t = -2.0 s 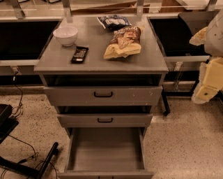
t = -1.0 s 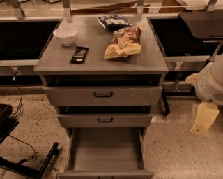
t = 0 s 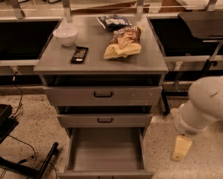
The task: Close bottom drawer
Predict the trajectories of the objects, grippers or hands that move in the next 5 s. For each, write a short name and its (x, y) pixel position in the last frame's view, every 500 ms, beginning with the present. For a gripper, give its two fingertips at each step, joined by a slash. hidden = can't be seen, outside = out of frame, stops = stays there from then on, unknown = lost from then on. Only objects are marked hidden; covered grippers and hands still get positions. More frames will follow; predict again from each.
robot gripper with yellow fingers: (171, 111)/(175, 160) (170, 130)/(167, 174) (166, 141)/(164, 178) (166, 142)/(164, 178) (162, 151)/(161, 178) (157, 164)/(156, 178) outside outside outside outside (132, 178)/(132, 178)

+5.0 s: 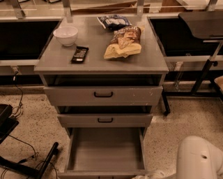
gray drawer with black handle: (106, 154) (106, 152) (106, 150) (106, 148) (106, 146) (106, 143) (106, 140) (106, 140) (106, 139) (106, 137) (106, 137)
robot gripper with yellow fingers: (132, 178)/(132, 178) (130, 177)/(130, 178) (129, 175)/(129, 178) (128, 172)/(128, 176) (128, 169)/(128, 173) (128, 162)/(128, 166) (129, 155)/(129, 159) (128, 155)/(128, 159) (128, 154)/(128, 158) (126, 150)/(126, 154) (127, 149)/(127, 153)

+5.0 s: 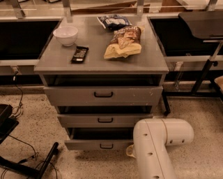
robot gripper with yellow fingers: (127, 149)/(127, 153) (126, 146)/(126, 149) (126, 144)/(126, 148) (126, 143)/(126, 147) (126, 142)/(127, 150) (126, 140)/(128, 154) (126, 139)/(128, 158) (127, 141)/(128, 155) (127, 145)/(127, 151) (132, 147)/(132, 151) (139, 149)/(141, 155)

